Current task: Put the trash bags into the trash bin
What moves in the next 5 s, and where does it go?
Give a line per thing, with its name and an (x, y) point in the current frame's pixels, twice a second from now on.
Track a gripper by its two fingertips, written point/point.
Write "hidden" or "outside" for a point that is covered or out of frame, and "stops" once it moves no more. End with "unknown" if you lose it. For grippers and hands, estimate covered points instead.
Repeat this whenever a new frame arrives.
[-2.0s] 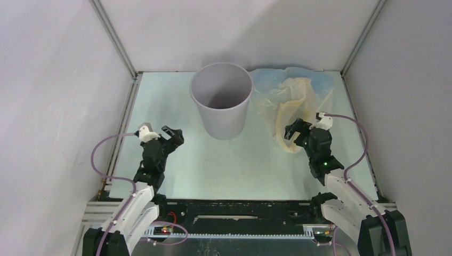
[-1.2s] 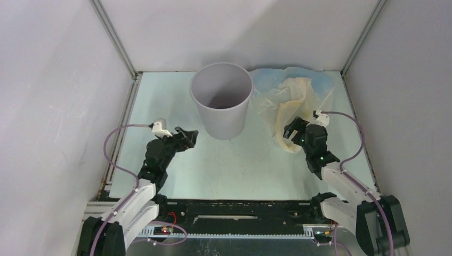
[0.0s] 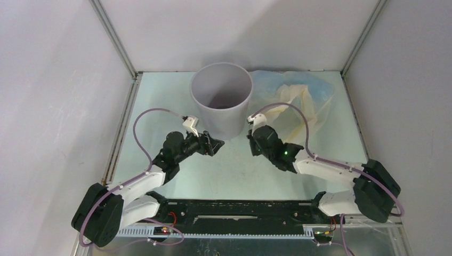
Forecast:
clear plastic bag with yellow rim: (291, 105) (286, 114) (284, 117) (284, 117) (285, 117) (289, 122) (292, 128) (290, 130) (291, 130) (291, 133) (291, 135)
blue trash bag: (274, 84) (274, 88) (275, 89) (276, 89) (278, 90) (291, 100) (295, 104) (295, 108) (292, 112) stops
robot's left gripper: (212, 137)/(224, 141) (226, 140)/(238, 148) (245, 126)/(261, 134) (250, 118)/(260, 123) (250, 119)/(250, 119) (249, 120)/(249, 120) (252, 126)/(252, 126) (256, 119)/(256, 119) (261, 118)/(261, 118) (268, 131)/(268, 131) (262, 153)/(262, 153)
robot's right gripper: (251, 142)/(251, 142) (268, 131)/(284, 128) (293, 131)/(309, 136) (291, 132)/(303, 137) (304, 137)/(304, 137) (327, 140)/(327, 140) (314, 138)/(323, 142) (279, 137)/(279, 137) (267, 131)/(267, 131) (263, 128)/(265, 129) (259, 114)/(266, 123)

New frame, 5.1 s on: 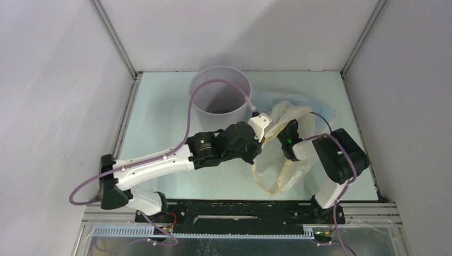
clear plastic bag with yellow rim: (291, 136) (291, 134) (290, 131) (290, 133) (290, 134) (290, 133) (291, 127) (295, 116) (294, 111) stops
blue trash bag: (291, 110) (292, 112) (294, 119) (290, 119) (287, 125) (297, 134) (313, 131) (327, 126) (308, 140) (281, 158) (279, 157)
robot's left gripper: (261, 151)/(261, 151) (263, 150)/(263, 150) (257, 148)/(257, 148) (253, 150)/(253, 150) (249, 144)/(249, 144) (255, 133)/(255, 133) (274, 124)/(274, 124) (281, 98)/(281, 98) (272, 76)/(284, 79) (250, 68)/(273, 76) (231, 99)/(251, 111)
robot's right gripper: (260, 112)/(266, 122) (263, 104)/(268, 116) (268, 106)/(269, 109) (273, 117)/(273, 117) (272, 123)/(272, 123) (301, 121)/(301, 121) (326, 104)/(326, 104) (336, 98)/(336, 98) (309, 112)/(309, 112) (276, 135)/(290, 135) (284, 139)/(300, 139)

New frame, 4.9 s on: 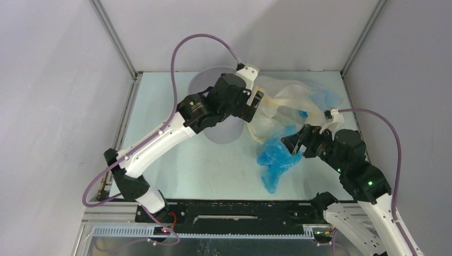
grey trash bin: (220, 104) (218, 104) (182, 109) (177, 104) (179, 100) stops
blue trash bag: (279, 157) (278, 156) (276, 156) (276, 156) (273, 158) (265, 161) (255, 157) (261, 158) (266, 161) stops
robot's left gripper: (232, 96)/(253, 107) (236, 109)/(238, 111) (211, 102)/(211, 102) (202, 90)/(202, 90) (206, 89)/(210, 91) (208, 87)/(225, 93) (220, 132)/(233, 138) (232, 143)/(244, 147) (246, 147)/(253, 151) (251, 151)/(257, 154) (265, 149)/(272, 154)
robot's right gripper: (282, 138)/(298, 138) (284, 141)/(301, 142) (279, 151)/(296, 153) (280, 148)/(289, 149) (285, 148)/(285, 148) (249, 147)/(250, 146) (253, 144)/(266, 142) (272, 148)/(289, 147) (260, 156)/(265, 155) (261, 152)/(276, 148) (288, 147)/(303, 150)

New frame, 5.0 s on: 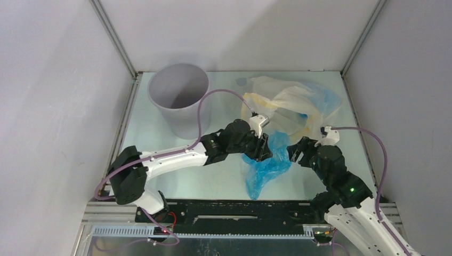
blue trash bag: (268, 162) (267, 162) (261, 161) (260, 159) (260, 158) (256, 158) (246, 158) (239, 157) stops
robot's left gripper: (265, 149)/(272, 154) (267, 152)/(267, 152) (259, 147)/(259, 147) (258, 140)/(258, 140) (241, 141)/(241, 141) (228, 145)/(228, 145) (208, 139)/(208, 139) (202, 142)/(202, 142) (201, 148)/(201, 148) stops
robot's right gripper: (288, 147)/(302, 150) (286, 152)/(300, 154) (272, 155)/(288, 154) (266, 155)/(282, 152) (274, 150)/(292, 153) (269, 154)/(287, 152) (264, 159)/(278, 156) (277, 156)/(287, 157) (271, 162)/(281, 163) (274, 155)/(283, 157) (275, 150)/(283, 153)

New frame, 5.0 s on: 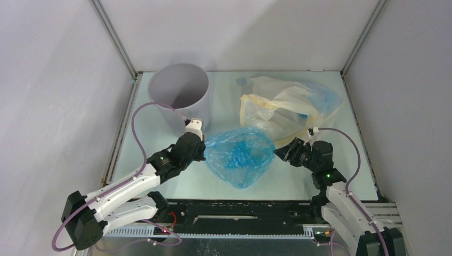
blue trash bag: (239, 156) (238, 148) (236, 140) (224, 109) (238, 150) (231, 126) (227, 146) (223, 165) (222, 164) (230, 158) (241, 157)
robot's left gripper: (203, 147)/(203, 147) (206, 147)/(206, 147) (201, 130)/(201, 130) (165, 97)/(165, 97) (195, 147)/(195, 147) (178, 118)/(178, 118) (196, 129)/(196, 129) (209, 126)/(209, 126) (221, 131)/(221, 131) (235, 124)/(235, 124) (240, 123)/(240, 123)
robot's right gripper: (274, 151)/(281, 153) (264, 152)/(268, 154) (271, 137)/(272, 137) (280, 106)/(280, 106) (280, 151)/(280, 151) (289, 126)/(289, 126) (285, 149)/(285, 149) (279, 149)/(288, 147) (258, 156)/(259, 156) (236, 165)/(236, 165) (236, 163)/(236, 163)

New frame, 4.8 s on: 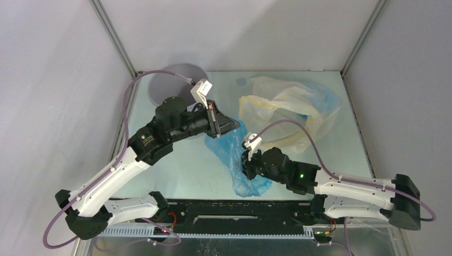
blue trash bag: (238, 157) (244, 157) (245, 159) (246, 160) (246, 161) (247, 161) (249, 161) (249, 155) (255, 156) (256, 151) (258, 140)
robot's left gripper: (240, 124)/(240, 124) (243, 122)/(243, 122) (242, 132)/(242, 132) (249, 141)/(249, 141) (251, 143)/(251, 143) (241, 140)/(241, 140) (243, 144)/(243, 144) (213, 136)/(213, 136) (236, 142)/(236, 142) (232, 145)/(232, 146) (180, 125)/(194, 134)
robot's right gripper: (234, 164)/(234, 164) (237, 165)/(237, 165) (242, 159)/(242, 159) (232, 155)/(232, 155) (227, 149)/(227, 149) (230, 150)/(230, 150) (229, 145)/(230, 144) (226, 153)/(240, 146) (229, 147)/(237, 143) (229, 139)/(235, 137) (232, 124)/(237, 123)

